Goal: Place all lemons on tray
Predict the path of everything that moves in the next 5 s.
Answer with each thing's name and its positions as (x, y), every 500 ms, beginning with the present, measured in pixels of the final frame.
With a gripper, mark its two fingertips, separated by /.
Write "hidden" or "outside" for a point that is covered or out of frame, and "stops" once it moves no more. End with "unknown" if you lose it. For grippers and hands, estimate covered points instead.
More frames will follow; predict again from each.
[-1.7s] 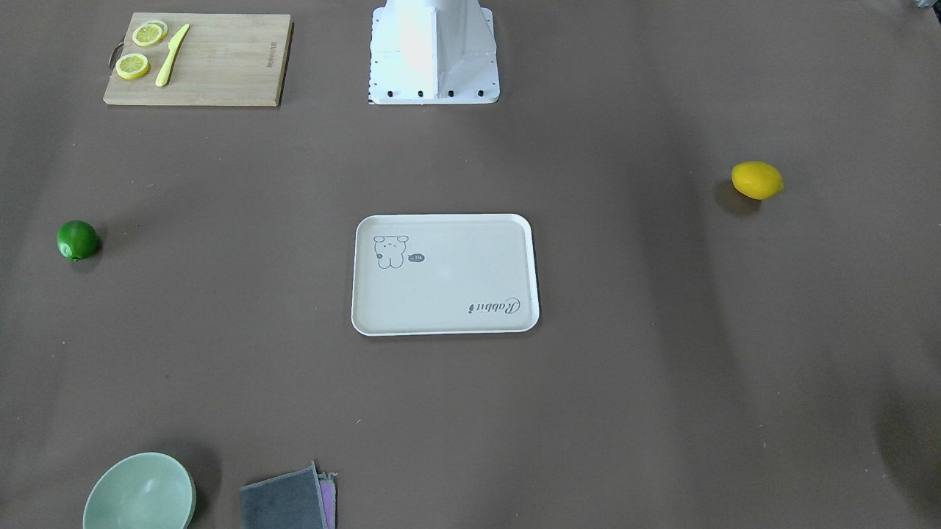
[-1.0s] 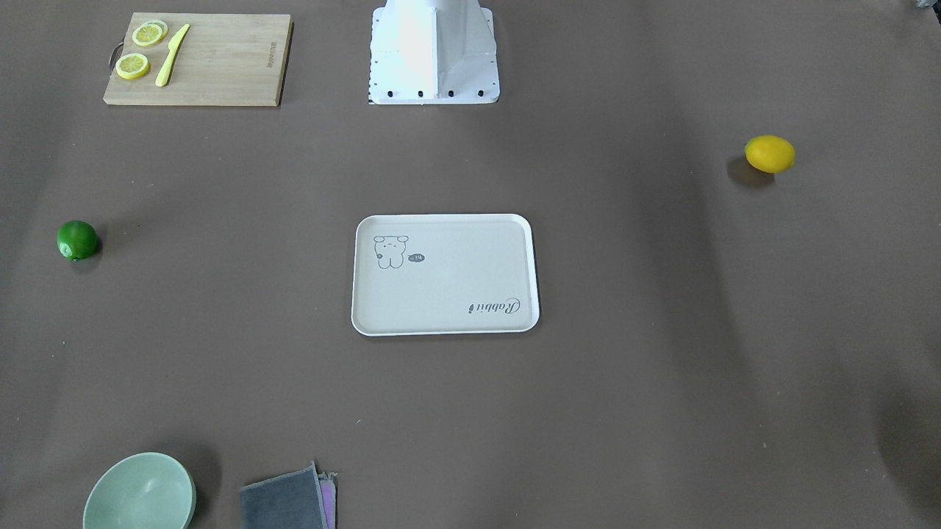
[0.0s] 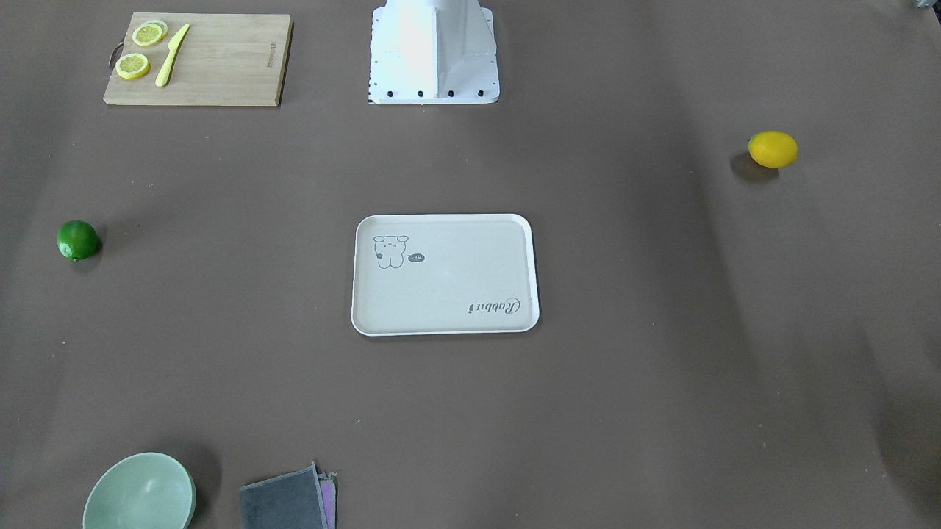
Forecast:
robot's left gripper: outside (938, 191)/(900, 191) (883, 152)/(859, 168) (872, 138)/(853, 162) (844, 152)/(807, 164) (832, 162)/(786, 148) (836, 148)/(796, 121) (815, 151)/(785, 115) (803, 168)/(778, 130) (800, 172)/(775, 134) (792, 170)/(769, 132)

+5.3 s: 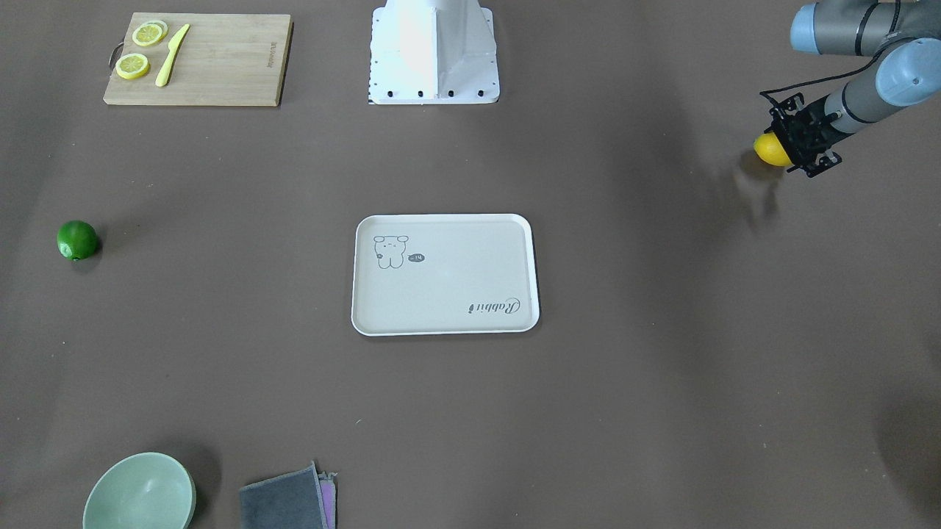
yellow lemon: (778, 148) (779, 148) (758, 146) (714, 167) (664, 194) (617, 220) (578, 241) (539, 263) (509, 280) stops
robot's left gripper: (790, 169)/(769, 133) (787, 167)/(769, 136) (763, 160)/(747, 130) (732, 187)/(711, 157) (682, 206)/(651, 181) (634, 235)/(597, 220) (563, 256)/(526, 253) (513, 266)/(478, 269) (517, 265)/(474, 271) (596, 291)/(555, 301) (739, 307)/(698, 310)

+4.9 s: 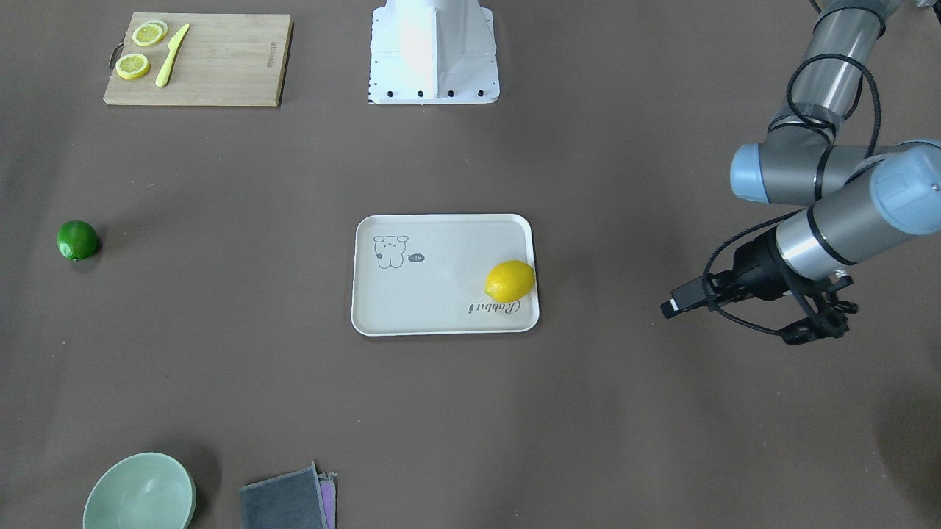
green lime: (78, 240) (78, 240) (78, 240) (80, 240) (84, 240) (89, 241) (132, 250) (225, 271) (319, 293) hidden hidden
robot's left gripper: (705, 306)/(664, 312) (806, 304)/(762, 296) (833, 306)/(787, 294) stops
robot's right gripper: outside outside (31, 228)/outside (93, 235)/(37, 251) (102, 233)/(47, 250) (104, 232)/(68, 242) (134, 239)/(101, 247) (240, 257)/(208, 262) (342, 287)/(310, 288) (394, 285)/(363, 284) (412, 286)/(359, 286)

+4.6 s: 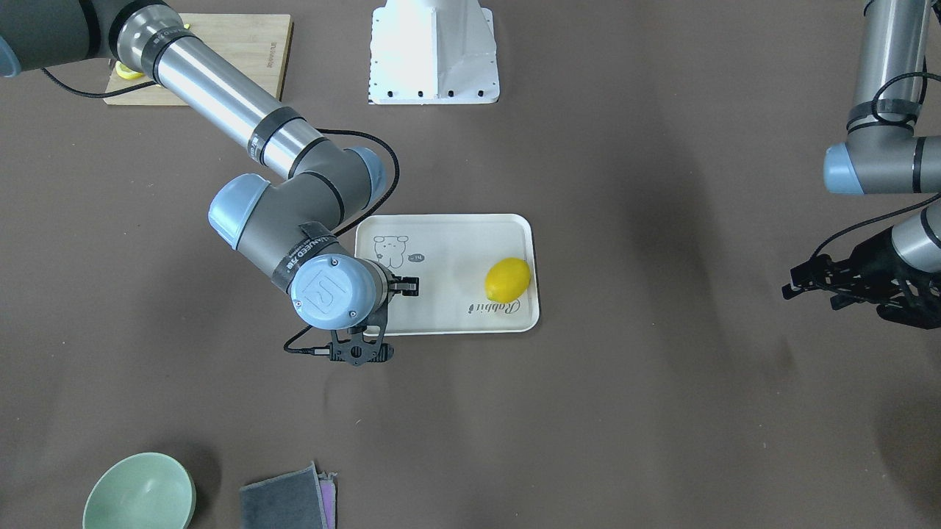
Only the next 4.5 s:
robot's left gripper: (831, 305)/(786, 294) (830, 304)/(785, 294) (856, 303)/(812, 293) (901, 276)/(858, 267) outside/(899, 224) outside/(908, 208) outside/(908, 209) outside/(907, 211) outside/(907, 218) outside/(908, 223)
robot's right gripper: (398, 284)/(365, 283) (411, 288)/(358, 287) (336, 324)/(282, 327) (169, 327)/(112, 335) (10, 276)/outside outside outside outside outside outside

